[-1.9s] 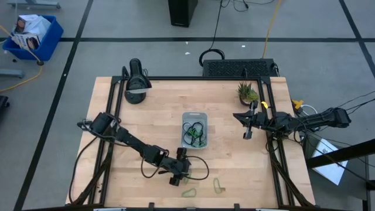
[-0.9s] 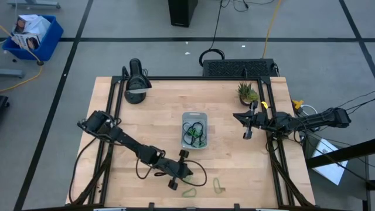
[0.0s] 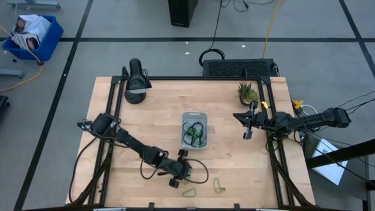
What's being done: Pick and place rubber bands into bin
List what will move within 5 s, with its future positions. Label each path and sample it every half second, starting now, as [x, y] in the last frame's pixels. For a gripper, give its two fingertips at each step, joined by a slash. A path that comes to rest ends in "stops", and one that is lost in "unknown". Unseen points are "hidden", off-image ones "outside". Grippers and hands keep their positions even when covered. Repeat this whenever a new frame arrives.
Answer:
green rubber band: [188, 177] [189, 177] [187, 175] [185, 172] [168, 157] [168, 143] [182, 136] [191, 134] [195, 135] stops
robot's left gripper: [192, 168]/[190, 174] [191, 168]/[189, 174] [190, 173]/[190, 173] [187, 168]/[187, 168] [167, 151]/[167, 151] [165, 139]/[165, 139] [181, 129]/[181, 129] [194, 131]/[194, 131] [192, 127]/[194, 135] [174, 126]/[174, 127] [159, 128]/[159, 128]

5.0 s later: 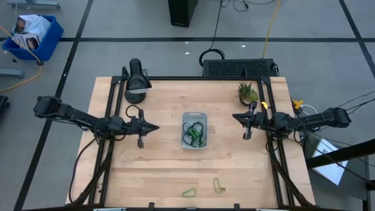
green rubber band: [217, 186] [217, 186] [217, 186] [217, 186] [217, 186] [217, 186] [217, 186] [218, 186] [218, 186] [217, 181] [214, 170]
robot's left gripper: [159, 128]/[159, 128] [153, 123]/[153, 123] [147, 124]/[147, 124] [149, 124]/[149, 125] [147, 116]/[147, 117] stops
robot's right gripper: [232, 115]/[232, 115] [231, 117]/[231, 117] [232, 115]/[232, 115] [230, 120]/[230, 120] [225, 126]/[225, 126] [212, 149]/[212, 142] [211, 184]/[207, 173] [214, 186]/[211, 177] [219, 184]/[217, 178] [217, 181]/[217, 180] [211, 168]/[211, 168]

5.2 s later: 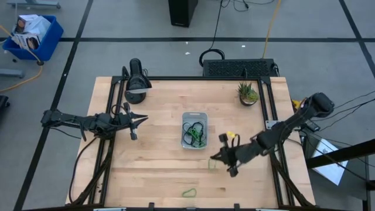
green rubber band: [212, 164] [222, 144] [223, 134] [212, 132] [205, 133] [197, 134] stops
robot's left gripper: [148, 116]/[148, 118] [148, 116]/[148, 118] [148, 116]/[148, 118] [147, 115]/[148, 117] [147, 115]/[148, 117] [147, 115]/[148, 117] [148, 116]/[148, 118] [148, 116]/[148, 118] [148, 115]/[148, 117] [147, 112]/[147, 114] [156, 139]/[156, 139]
robot's right gripper: [211, 159]/[211, 159] [221, 137]/[221, 137] [224, 128]/[224, 128] [209, 125]/[209, 125] [195, 127]/[195, 126] [195, 128]/[195, 121] [213, 124]/[213, 123] [224, 121]/[224, 121] [230, 119]/[230, 119] stops

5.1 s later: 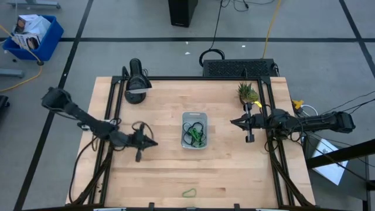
green rubber band: [189, 193] [189, 193] [189, 193] [189, 193] [189, 194] [188, 191] [178, 174] [164, 150] [168, 130] [185, 128] [191, 131]
robot's left gripper: [158, 144]/[158, 144] [178, 179]/[178, 179] [183, 195]/[181, 198] [184, 189]/[181, 199] [187, 190]/[184, 198] [185, 196]/[184, 196] [180, 175]/[180, 175] [161, 152]/[161, 152] [165, 133]/[165, 133] [187, 133]/[187, 133] [191, 136]/[191, 137]
robot's right gripper: [231, 121]/[231, 121] [231, 121]/[231, 121] [232, 121]/[232, 121] [233, 120]/[233, 120] [232, 121]/[232, 120] [232, 121]/[232, 120] [232, 121]/[232, 120] [232, 121]/[232, 121] [230, 122]/[230, 122] [232, 113]/[232, 112] [234, 112]/[234, 111]

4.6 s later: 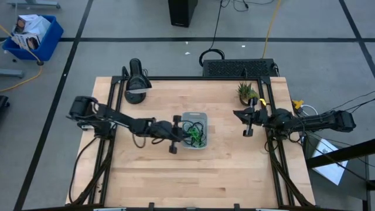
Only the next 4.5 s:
robot's left gripper: [190, 135]/[190, 135] [191, 135]/[191, 138] [191, 128]/[190, 137] [177, 123]/[177, 124] [154, 116]/[154, 116] [143, 120]/[143, 120] [146, 127]/[146, 127] stops

